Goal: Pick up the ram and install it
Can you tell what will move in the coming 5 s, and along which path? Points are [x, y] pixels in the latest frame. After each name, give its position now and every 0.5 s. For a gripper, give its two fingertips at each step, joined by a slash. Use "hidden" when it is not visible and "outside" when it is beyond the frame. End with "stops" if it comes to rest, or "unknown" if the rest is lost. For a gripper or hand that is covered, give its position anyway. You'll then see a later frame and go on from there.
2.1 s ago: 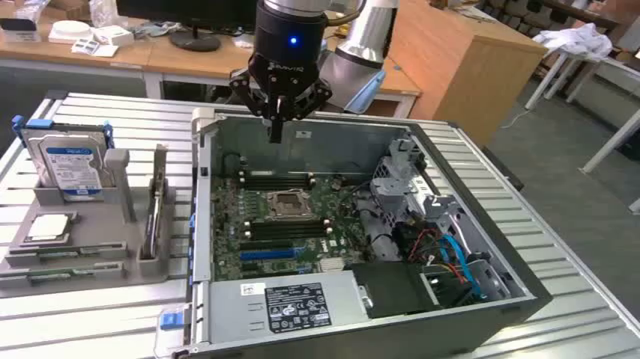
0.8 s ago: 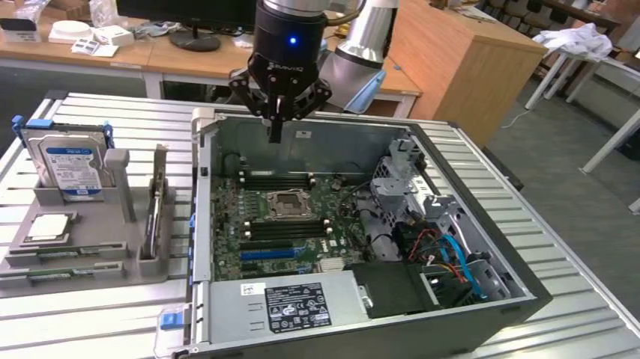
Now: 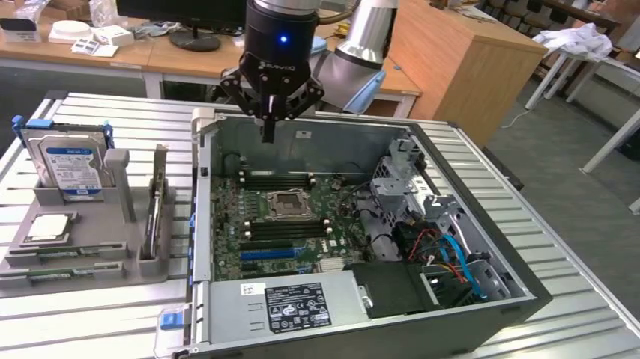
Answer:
gripper: [266, 138]/[266, 138] [259, 138]/[258, 138] [252, 137]/[251, 137] [245, 137]/[244, 137] [238, 137]/[237, 137] [231, 136]/[230, 136] [223, 136]/[223, 136] [216, 135]/[215, 135] [208, 135]/[208, 135] [200, 134]/[199, 134] [191, 134]/[190, 134]

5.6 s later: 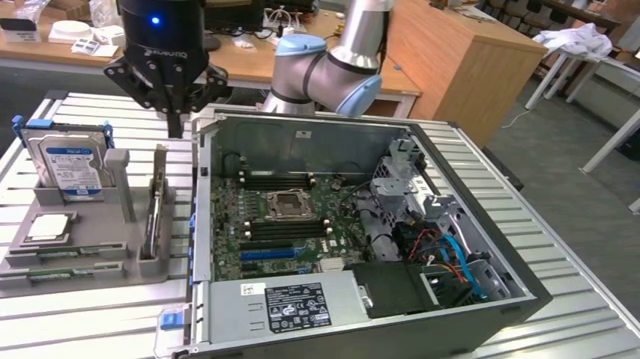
gripper: [177, 133]/[177, 133] [166, 132]/[166, 132] [156, 132]/[155, 132] [146, 131]/[145, 131] [135, 131]/[134, 131] [124, 130]/[123, 130] [113, 130]/[113, 130] [103, 129]/[103, 129] [94, 129]/[94, 129] [86, 128]/[85, 128] [78, 128]/[77, 128]

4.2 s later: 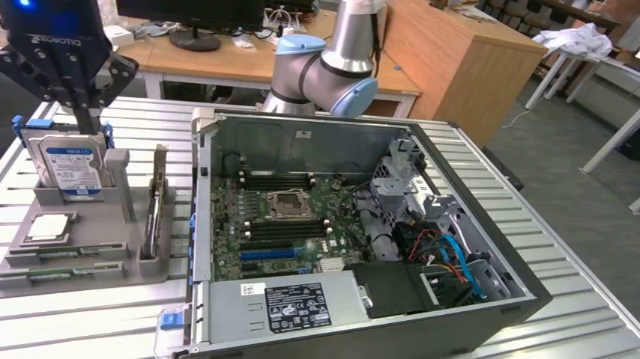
gripper: [91, 129]/[90, 129] [82, 128]/[82, 128] [75, 128]/[74, 128] [67, 128]/[67, 128] [60, 128]/[60, 127] [52, 127]/[52, 127] [49, 127]/[48, 127] [48, 127]/[48, 127] [48, 128]/[48, 128] [47, 130]/[46, 130] [45, 133]/[44, 133]

